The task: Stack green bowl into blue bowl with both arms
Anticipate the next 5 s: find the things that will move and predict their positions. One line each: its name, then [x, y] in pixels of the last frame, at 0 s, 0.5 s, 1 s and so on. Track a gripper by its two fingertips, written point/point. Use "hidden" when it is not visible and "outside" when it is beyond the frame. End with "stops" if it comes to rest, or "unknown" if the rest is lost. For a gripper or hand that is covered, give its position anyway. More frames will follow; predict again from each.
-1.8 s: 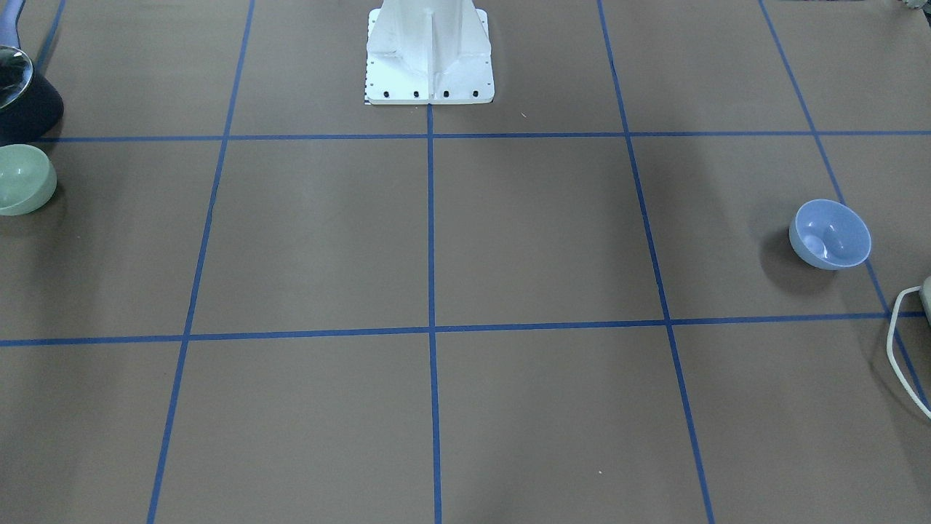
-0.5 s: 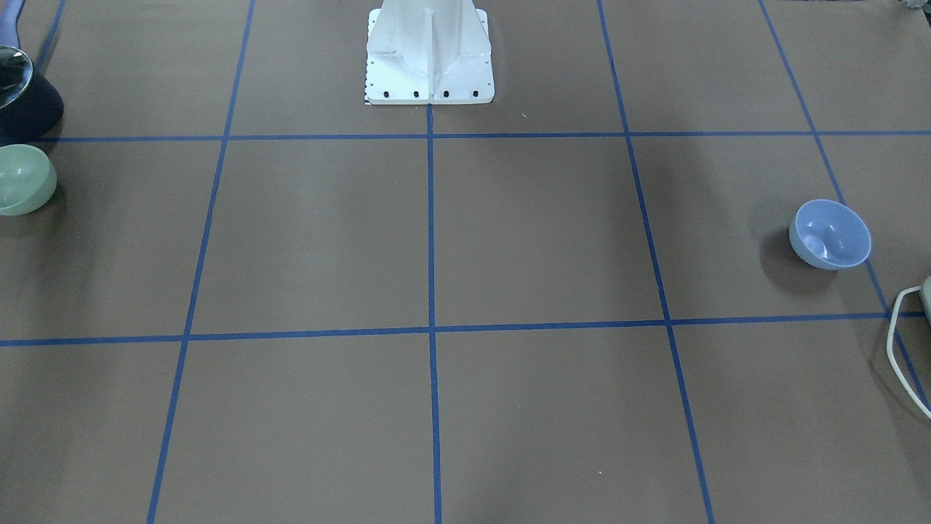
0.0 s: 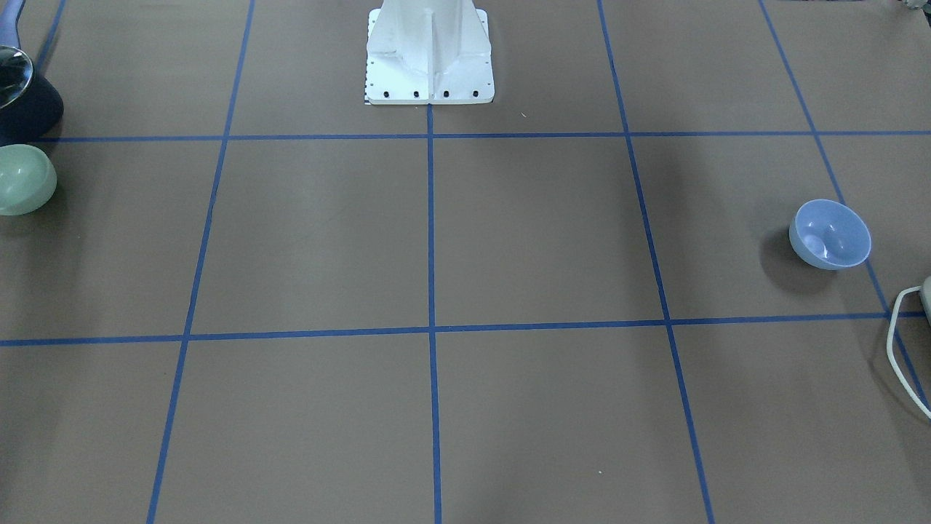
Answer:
blue bowl: [831, 234] [831, 234] [831, 234] [831, 234] [831, 234] [831, 234] [831, 234] [830, 239] [828, 244] [819, 249] [789, 258]
robot's left gripper: outside/[930, 227] outside/[902, 244] outside/[893, 250] outside/[880, 251] [925, 259]/[876, 246] [906, 253]/[859, 241] [895, 255]/[854, 245] [876, 255]/[857, 251] [865, 255]/[862, 254] [853, 263]/[850, 262] [829, 272]/[826, 272]

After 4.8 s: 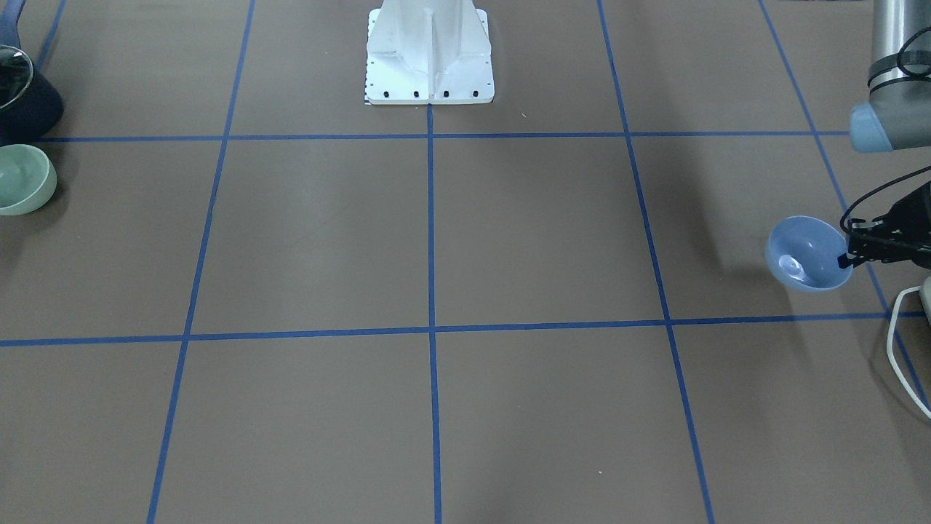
blue bowl: [809, 253] [762, 266] [715, 278] [682, 282] [654, 283] [626, 284] [570, 273] [508, 260] [446, 246] [430, 238] [428, 233]
green bowl: [17, 180] [17, 180] [17, 180] [21, 183] [24, 187] [28, 190] [37, 206] [48, 226] [59, 246] [68, 252] [77, 254]
robot's left gripper: [837, 267]/[835, 266] [808, 282]/[806, 282] [752, 285]/[750, 285] [720, 283]/[717, 283] [717, 284]/[714, 284] [676, 284]/[674, 284] [577, 273]/[574, 273] [494, 249]/[492, 249] [473, 236]/[471, 236] [471, 229]/[468, 229] [467, 224]/[464, 224]
robot's right gripper: outside outside outside outside outside outside outside [1, 245]/outside [20, 256]/[16, 257] [35, 259]/[31, 259] [40, 260]/[36, 261]

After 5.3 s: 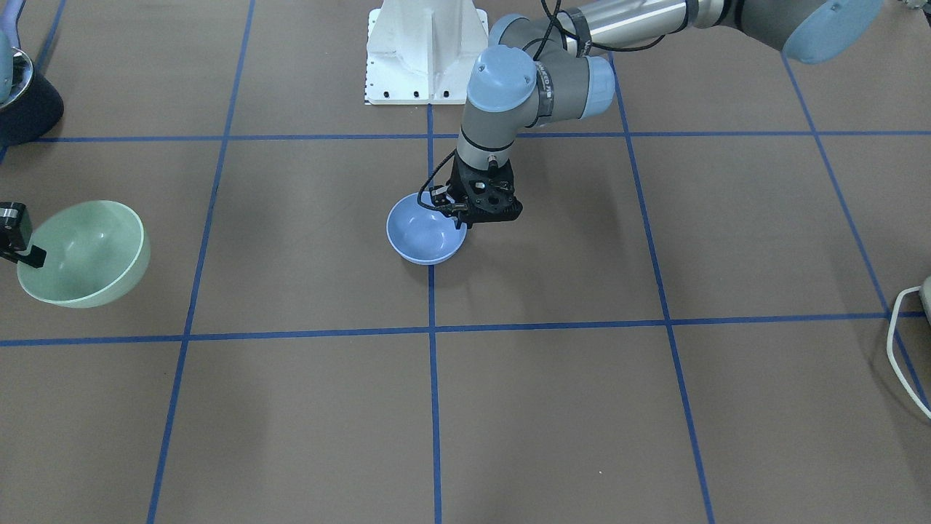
green bowl: [83, 255] [150, 252] [217, 249] [280, 243] [337, 236] [392, 228] [408, 216] [424, 205] [422, 212] [416, 222] [418, 223]
robot's left gripper: [467, 221]/[461, 221] [519, 207]/[471, 204] [654, 229]/[601, 220] [819, 234]/[762, 218] [919, 219]/[861, 201] outside/[897, 192] stops
robot's right gripper: [43, 260]/[39, 261] [88, 258]/[85, 259] [215, 250]/[211, 250] [298, 240]/[295, 240] [337, 235]/[334, 235] [360, 225]/[357, 225] [379, 210]/[377, 210] [392, 208]/[389, 208] [384, 219]/[381, 219] stops

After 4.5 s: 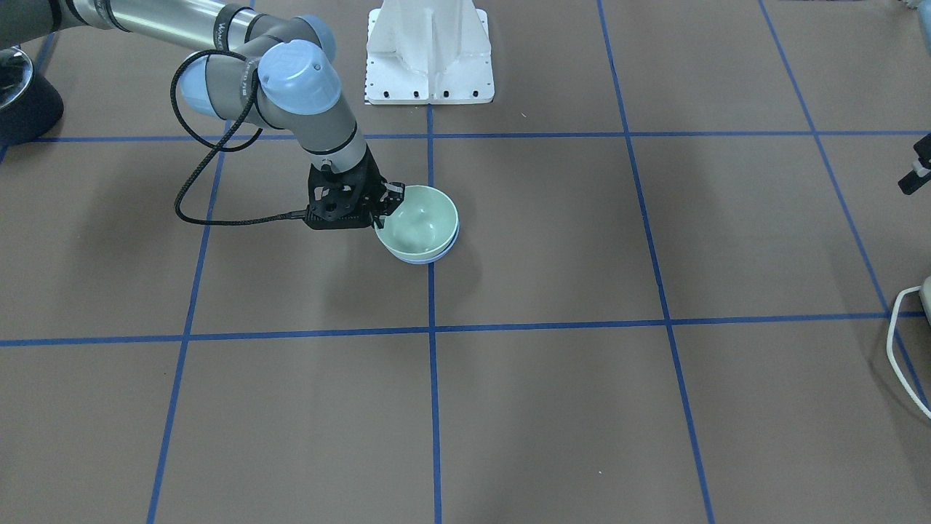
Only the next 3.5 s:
robot's left gripper: outside/[903, 192] outside/[904, 193] outside/[904, 194] outside/[904, 194] outside/[904, 194] outside/[904, 194] outside/[909, 195] outside
robot's right gripper: [380, 226]/[377, 226] [382, 224]/[379, 224] [384, 224]/[381, 225] [386, 227]/[384, 227] [395, 224]/[381, 225] [397, 224]/[347, 228] [282, 275]/[223, 284] [84, 302]/[12, 321]

